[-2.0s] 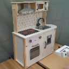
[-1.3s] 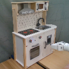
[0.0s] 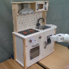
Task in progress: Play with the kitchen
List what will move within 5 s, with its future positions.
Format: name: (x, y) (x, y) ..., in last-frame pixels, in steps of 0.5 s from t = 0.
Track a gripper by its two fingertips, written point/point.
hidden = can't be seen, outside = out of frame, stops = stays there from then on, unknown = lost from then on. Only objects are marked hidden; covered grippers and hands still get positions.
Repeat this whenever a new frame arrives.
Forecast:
gripper: (50, 36)/(54, 35) (50, 33)/(54, 32) (50, 29)/(54, 28) (48, 26)/(52, 25) (46, 23)/(51, 22) (46, 20)/(50, 19) (46, 16)/(50, 16) (44, 14)/(48, 13) (43, 12)/(47, 12) (41, 11)/(45, 11) (40, 11)/(43, 11)

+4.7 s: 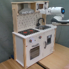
white toy microwave door: (42, 6) (42, 6) (42, 6) (42, 6) (42, 6) (42, 6) (42, 6) (42, 6) (43, 6) (43, 7) (44, 7)
gripper: (40, 11)/(44, 10) (40, 11)/(43, 11) (39, 11)/(43, 10) (38, 9)/(41, 9) (36, 9)/(40, 9) (35, 9)/(39, 8) (37, 9)/(37, 9) (38, 8)/(38, 8) (39, 8)/(39, 8) (40, 9)/(40, 9) (41, 9)/(41, 9)

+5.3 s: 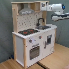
gripper: (42, 9)/(42, 9) (43, 9)/(43, 9) (42, 9)/(45, 8) (43, 5)/(46, 5) (44, 2)/(46, 3) (43, 1)/(45, 2) outside/(45, 1) outside/(44, 0) outside outside outside

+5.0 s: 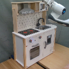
gripper: outside outside/(42, 0) outside/(41, 1) outside/(40, 3) outside/(39, 4) outside/(39, 4) outside/(40, 4) outside/(42, 3) outside/(41, 4) outside/(39, 4) outside/(38, 4)

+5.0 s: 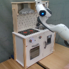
white toy microwave door: (44, 7) (44, 7) (44, 7) (44, 7) (44, 7) (44, 7) (44, 7) (46, 7) (47, 7) (47, 7) (48, 7)
gripper: outside/(38, 4) outside/(36, 5) outside/(35, 5) (35, 0)/(36, 7) (36, 4)/(36, 4) (37, 5)/(37, 5) (41, 7)/(41, 7) (43, 8)/(43, 8) (45, 8)/(45, 8) (45, 8)/(45, 8) (46, 8)/(46, 8)

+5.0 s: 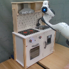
white toy microwave door: (48, 7) (49, 7) (50, 7) stops
gripper: (46, 8)/(46, 8) (47, 8)/(47, 8) (49, 8)/(49, 8) (50, 8)/(50, 8) (50, 8)/(50, 8) (49, 4)/(49, 10) (46, 2)/(45, 8) (43, 2)/(43, 9) (40, 7)/(41, 13) (38, 12)/(40, 18) (37, 18)/(40, 23)

